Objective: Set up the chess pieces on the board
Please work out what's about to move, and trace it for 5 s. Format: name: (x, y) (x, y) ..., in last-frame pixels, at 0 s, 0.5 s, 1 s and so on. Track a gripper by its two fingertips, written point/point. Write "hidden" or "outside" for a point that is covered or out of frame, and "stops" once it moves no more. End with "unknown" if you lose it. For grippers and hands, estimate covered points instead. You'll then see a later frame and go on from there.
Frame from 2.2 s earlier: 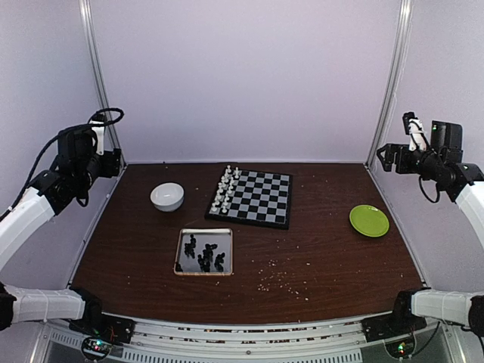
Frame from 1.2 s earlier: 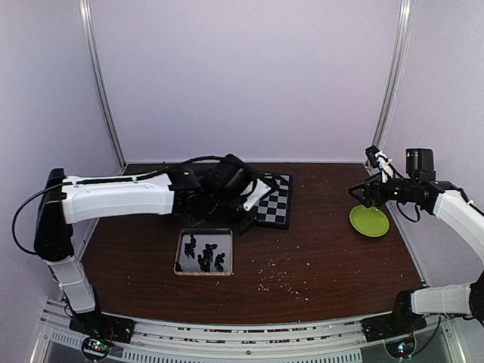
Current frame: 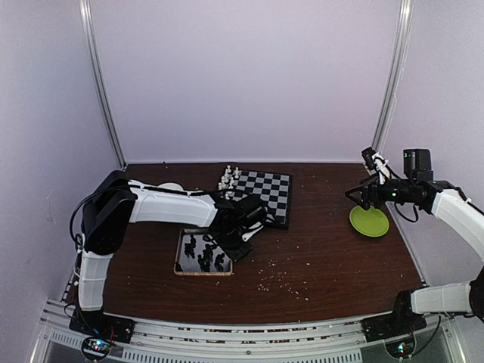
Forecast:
metal tray with copper rim: (204, 252) (185, 250) (174, 247) stops
black chess piece: (193, 240) (178, 236) (168, 233) stops
left gripper: (234, 261)/(240, 256) (217, 258)/(222, 252) (213, 238)/(218, 234) (211, 212)/(214, 207) (208, 194)/(211, 188) (206, 185)/(209, 180) (204, 191)/(209, 186) (204, 198)/(207, 192) (207, 201)/(210, 195) (207, 201)/(211, 195) (209, 205)/(212, 198)
right gripper: (364, 209)/(345, 194) (362, 210)/(343, 195) (357, 213)/(338, 199) (350, 207)/(332, 195) (338, 196)/(323, 189) (330, 200)/(314, 196) (317, 207)/(304, 202) (304, 211)/(295, 206) (298, 212)/(290, 207) (296, 215)/(290, 211) (294, 222)/(290, 217)

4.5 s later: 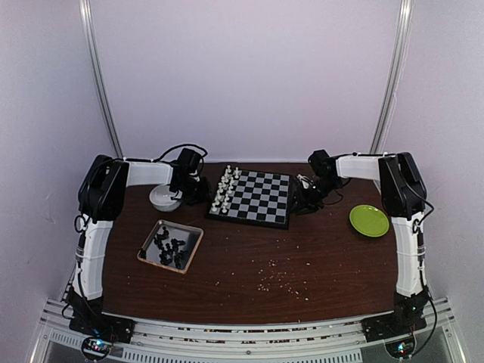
chessboard: (252, 199) (255, 202) (258, 207) (262, 215) (265, 224) stops
white pawn: (225, 209) (226, 212) (229, 217) (231, 228) (233, 237) hidden hidden hidden hidden hidden hidden
left gripper: (207, 201)/(211, 195) (209, 204)/(212, 198) (211, 212)/(215, 205) (215, 227)/(219, 220) (219, 241)/(223, 234) (222, 242)/(228, 236) (225, 244)/(232, 237) (228, 245)/(235, 237) (228, 244)/(235, 237) (229, 243)/(235, 236) (226, 241)/(232, 234)
right gripper: (296, 215)/(290, 210) (295, 221)/(290, 217) (294, 231)/(291, 227) (297, 247)/(294, 242) (300, 261)/(297, 256) (311, 249)/(307, 244) (322, 237)/(318, 233) (331, 228)/(326, 224) stops

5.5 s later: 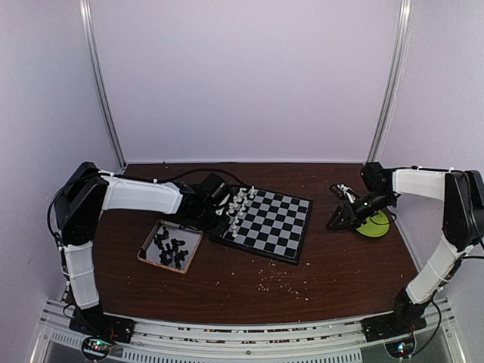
left gripper: (218, 236)/(225, 230) (215, 238)/(221, 232) (217, 237)/(222, 232) (217, 233)/(223, 227) (219, 230)/(226, 222) (233, 236)/(240, 229) (233, 239)/(239, 232) (232, 240)/(237, 233) (229, 239)/(235, 232) (226, 244)/(232, 236) (222, 256)/(227, 246)
right gripper: (331, 231)/(326, 228) (331, 231)/(325, 228) (331, 231)/(326, 228) (331, 231)/(326, 228) (331, 231)/(326, 228) (331, 231)/(326, 228) (331, 231)/(326, 228) (331, 231)/(326, 228) (331, 229)/(326, 226) (328, 219)/(323, 216) (321, 200)/(317, 197)

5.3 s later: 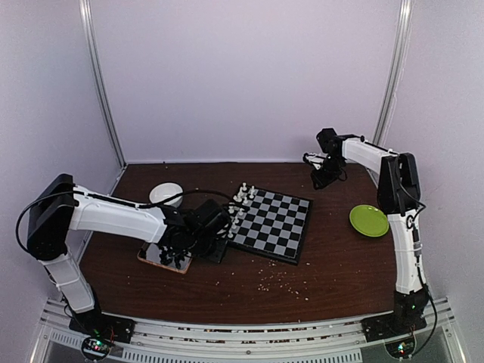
chessboard: (265, 224) (265, 224) (265, 224) (265, 224) (264, 225) (263, 228) (262, 231) (263, 235) (265, 240) (268, 246) (270, 252)
white pawn: (231, 234) (231, 234) (231, 234) (231, 234) (229, 234) (225, 235) (222, 236) (220, 235) (222, 233) (228, 230) (234, 227)
left gripper: (219, 262)/(225, 251) (217, 265)/(222, 254) (214, 257)/(219, 243) (213, 256)/(218, 242) (211, 259)/(215, 243) (206, 259)/(210, 243) (205, 257)/(208, 242) (208, 252)/(211, 239) (212, 251)/(215, 238) (216, 251)/(219, 238) (220, 252)/(223, 238)
right gripper: (318, 190)/(313, 187) (307, 197)/(303, 194) (309, 199)/(301, 196) (314, 192)/(304, 190) (312, 201)/(302, 200) (301, 195)/(295, 193) (296, 196)/(290, 194) (298, 210)/(292, 208) (303, 224)/(297, 220) (309, 236)/(303, 231) (314, 248)/(310, 243)

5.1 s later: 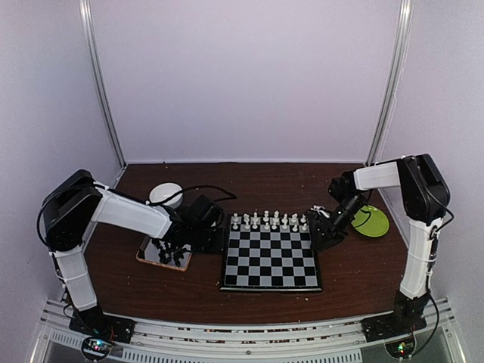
metal tray with copper rim: (169, 246) (169, 246) (169, 246) (169, 246) (175, 248) (186, 251) stops
black chess piece: hidden (162, 233) hidden hidden hidden hidden (181, 236) stops
left gripper: (221, 252)/(224, 238) (201, 241)/(206, 233) (192, 247)/(199, 237) (193, 252)/(197, 247) (200, 257)/(206, 253) (211, 260)/(217, 255) (195, 235)/(202, 230) (183, 227)/(191, 223) (175, 225)/(184, 224) (176, 234)/(184, 232) (179, 237)/(185, 234)
right gripper: (316, 251)/(312, 246) (330, 236)/(325, 233) (335, 226)/(330, 223) (335, 225)/(330, 222) (334, 227)/(329, 224) (334, 228)/(329, 225) (362, 195)/(347, 185) (366, 204)/(348, 191) (361, 226)/(342, 213) (358, 225)/(340, 215) (355, 226)/(336, 217)

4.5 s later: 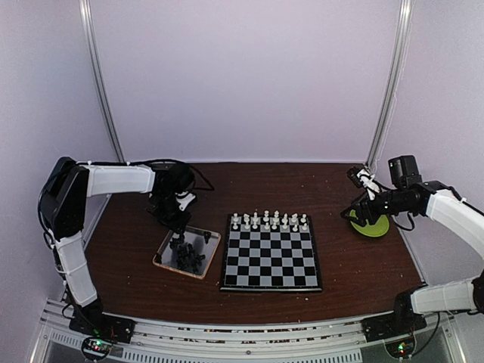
black chess piece: (181, 236) (181, 236) (183, 235) (195, 219) (218, 246) (226, 264) (230, 278) stops
left gripper: (175, 234)/(184, 232) (179, 237)/(184, 234) (181, 235)/(185, 232) (193, 220)/(198, 218) (215, 248)/(221, 245) (223, 265)/(229, 262) (227, 278)/(234, 275) (226, 276)/(236, 273) (225, 274)/(237, 270) (211, 248)/(227, 244) (205, 241)/(213, 234)

